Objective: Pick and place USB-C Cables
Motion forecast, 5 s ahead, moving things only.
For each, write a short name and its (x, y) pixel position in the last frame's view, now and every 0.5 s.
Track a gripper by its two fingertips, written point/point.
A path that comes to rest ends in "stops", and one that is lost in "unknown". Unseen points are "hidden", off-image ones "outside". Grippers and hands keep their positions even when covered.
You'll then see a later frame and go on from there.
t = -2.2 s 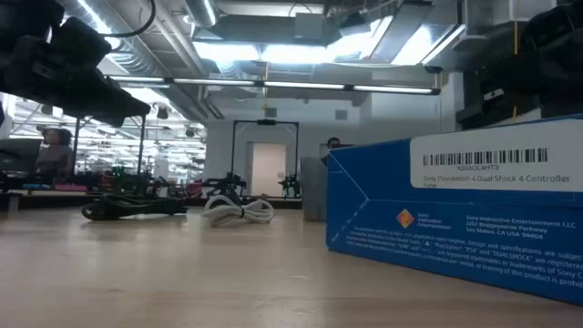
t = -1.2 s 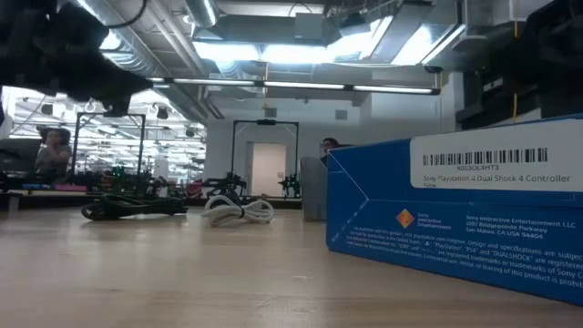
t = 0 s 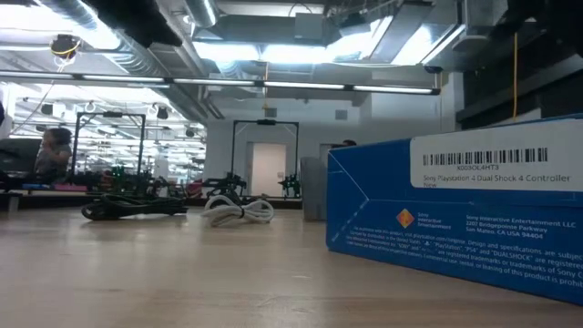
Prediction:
thin black coiled cable: (239, 201) (239, 201) (239, 201) (239, 201) (239, 201) (239, 201) (235, 200) (282, 136) (338, 129) (353, 129) hidden
robot's left gripper: (179, 48)/(179, 48) (141, 87)/(141, 87) (147, 86)/(147, 86) (148, 89)/(148, 89) (147, 90)/(147, 90) (147, 91)/(147, 91) (147, 91)/(147, 91) (146, 92)/(146, 92) stops
robot's right gripper: outside outside (239, 75)/(242, 79) (223, 167)/(227, 169) (235, 192)/(239, 193) (231, 210)/(235, 211) (232, 208)/(232, 208) (285, 136)/(285, 136) (343, 103)/(343, 103) (366, 135)/(369, 136) (260, 60)/(264, 72)

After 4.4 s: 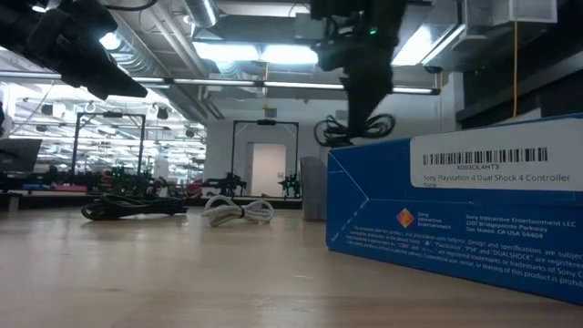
white coiled cable: (238, 211) (238, 211) (238, 211) (238, 211) (238, 211) (244, 211) (279, 180) (314, 148) (343, 123) hidden hidden
robot's left gripper: (145, 95)/(145, 95) (145, 95)/(145, 95) (145, 95)/(145, 95) (145, 95)/(145, 95) (145, 95)/(145, 95) (144, 96)/(144, 96) (144, 96)/(144, 96) (144, 97)/(144, 97) (144, 98)/(144, 98) (144, 98)/(144, 98) (126, 128)/(126, 128)
robot's right gripper: (353, 133)/(354, 133) (290, 83)/(295, 92) (211, 109)/(217, 118) (212, 156)/(210, 158) (223, 181)/(216, 180) (231, 223)/(222, 219) (228, 221)/(227, 221) (235, 116)/(235, 116) (332, 134)/(332, 134) (351, 168)/(352, 163) (298, 126)/(301, 122)

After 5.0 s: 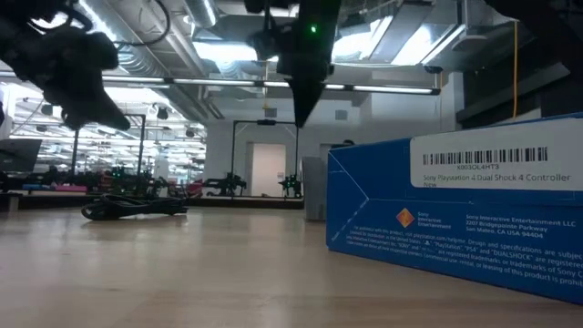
black bundled cable: (133, 208) (133, 208) (133, 208) (138, 207) (147, 206) (153, 206) stops
pale lavender bundled cable: hidden hidden hidden hidden hidden (199, 217) (200, 218) (200, 218) (200, 218) (202, 219) (216, 218)
robot's left gripper: (126, 128)/(126, 128) (36, 106)/(36, 106) outside outside (101, 191)/(101, 191) (0, 100)/outside (106, 107)/(106, 107) (131, 118)/(131, 118) (138, 124)/(138, 124) stops
robot's right gripper: (298, 126)/(301, 122) (317, 107)/(321, 101) (333, 81)/(337, 75) (348, 56)/(352, 52) (349, 54)/(354, 51) (350, 55)/(354, 53) (284, 49)/(287, 54) (242, 131)/(244, 132) (218, 160)/(213, 160) (204, 206)/(194, 201) (222, 223)/(215, 221)

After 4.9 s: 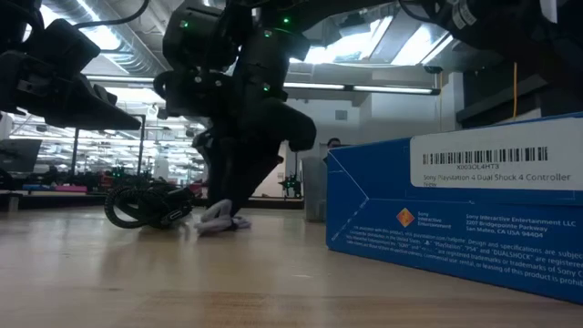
pale lavender bundled cable: (220, 219) (200, 217) (200, 217) (212, 215) (257, 159) (326, 127) hidden hidden hidden hidden hidden
thick black braided cable: (150, 207) (150, 207) (149, 207) (128, 208) stops
robot's left gripper: (138, 126)/(138, 126) (138, 126)/(138, 126) (138, 126)/(138, 126) (138, 126)/(138, 126) (138, 126)/(138, 126) (137, 126)/(137, 126) (137, 126)/(137, 126) (135, 125)/(135, 125) (42, 90)/(42, 90) (42, 93)/(42, 93) (47, 100)/(47, 100)
robot's right gripper: (229, 235)/(219, 231) (229, 177)/(225, 176) (207, 207)/(193, 200) (225, 243)/(220, 238) (256, 161)/(256, 160) (323, 113)/(324, 113) (363, 160)/(363, 155) (249, 95)/(253, 95) (210, 107)/(216, 110) (154, 154)/(164, 157) (196, 214)/(204, 213)

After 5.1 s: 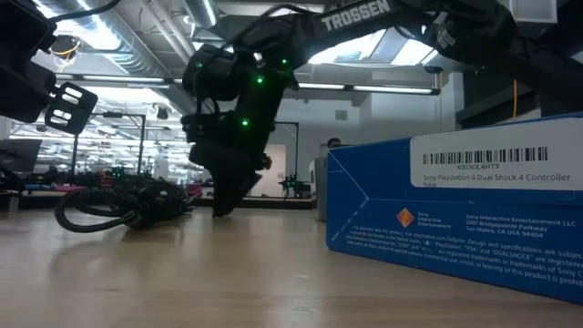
black bundled cable: (153, 206) (153, 206) (181, 209) (236, 210) (252, 210) (255, 209) (263, 192) (297, 112) (339, 107) hidden hidden
thick black braided cable: (126, 207) (127, 205) (112, 205) (116, 206) stops
robot's left gripper: (47, 100)/(47, 100) (46, 106)/(46, 106) (50, 107)/(50, 107) (50, 107)/(50, 107) (49, 107)/(49, 107) (49, 107)/(49, 107) (49, 107)/(49, 107) (50, 107)/(50, 107) (50, 107)/(50, 107) (52, 107)/(52, 107) (58, 107)/(58, 107)
robot's right gripper: (218, 217)/(225, 214) (155, 155)/(165, 159) (157, 201)/(166, 202) (227, 200)/(230, 198) (244, 195)/(249, 192) (254, 212)/(262, 210) (257, 221)/(258, 220) (265, 110)/(265, 110) (361, 96)/(361, 96) (388, 153)/(390, 151) (263, 68)/(266, 80)

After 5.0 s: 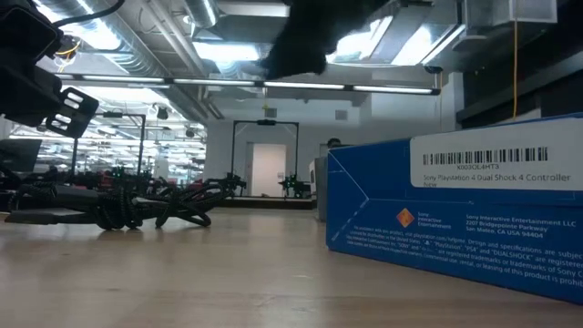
thick black braided cable: (118, 206) (118, 206) (159, 201) (201, 154) (281, 100) (359, 89) hidden hidden hidden hidden hidden
robot's left gripper: (58, 107)/(58, 107) (58, 107)/(58, 107) (60, 107)/(60, 107) (60, 107)/(60, 107) (58, 107)/(58, 107) (57, 107)/(57, 107) (72, 108)/(72, 108) (75, 109)/(75, 109) (80, 109)/(80, 109) stops
robot's right gripper: (263, 68)/(266, 80) (164, 108)/(170, 118) (165, 231)/(170, 222) (215, 169)/(216, 168) (313, 115)/(313, 114) (396, 93)/(396, 92) (391, 140)/(391, 140) (387, 138)/(386, 141) (410, 58)/(391, 86) (399, 18)/(377, 49) (395, 13)/(375, 47)

